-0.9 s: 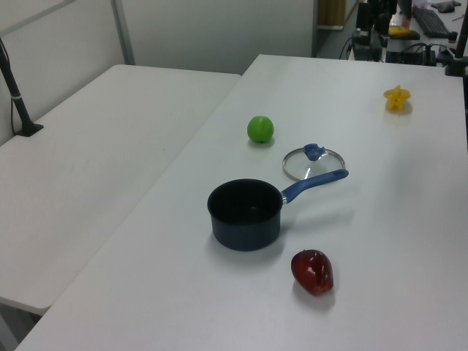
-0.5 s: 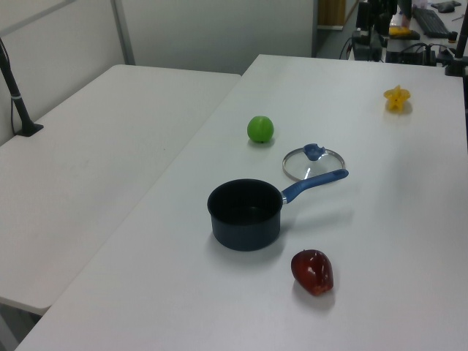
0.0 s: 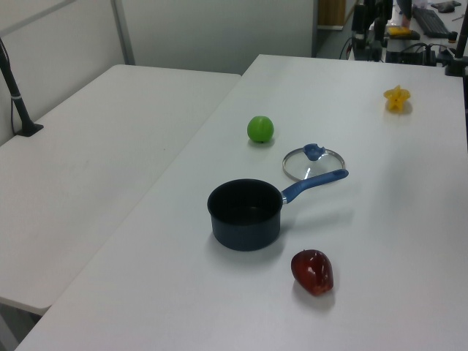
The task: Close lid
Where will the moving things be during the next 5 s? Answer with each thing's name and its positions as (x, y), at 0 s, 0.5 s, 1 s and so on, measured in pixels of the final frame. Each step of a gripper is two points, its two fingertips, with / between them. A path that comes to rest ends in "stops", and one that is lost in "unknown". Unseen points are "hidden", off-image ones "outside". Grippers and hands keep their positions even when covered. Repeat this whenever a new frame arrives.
glass lid with blue knob: (314, 163) (314, 163) (314, 163) (314, 163) (314, 163) (315, 162) (315, 151) (310, 128) (293, 149) (276, 181) (259, 191)
gripper: (380, 39)/(362, 48) (344, 73)/(320, 81) (339, 102)/(317, 113) (333, 133)/(314, 145) (326, 141)/(309, 152) (324, 147)/(311, 157) (321, 141)/(309, 149) (320, 107)/(307, 114) (300, 133)/(284, 142) (284, 167)/(267, 177) (269, 174)/(251, 183)

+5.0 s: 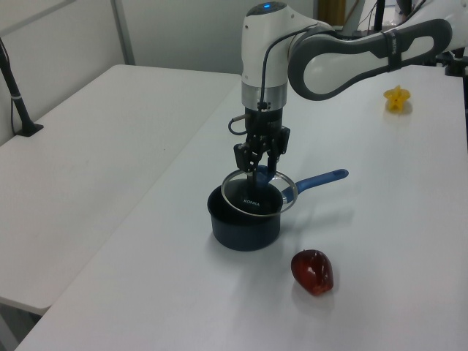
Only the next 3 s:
glass lid with blue knob: (260, 191) (245, 189) (244, 196) (247, 201) (254, 202) (262, 201) (264, 201)
dark saucepan with blue handle: (254, 211) (255, 211) (255, 211) (258, 212) (264, 212) (271, 211) (273, 210)
gripper: (270, 174)/(252, 183) (257, 173)/(238, 181) (255, 183)/(237, 191) (256, 185)/(237, 193) (263, 186)/(244, 194) (272, 185)/(253, 194) (275, 184)/(255, 194)

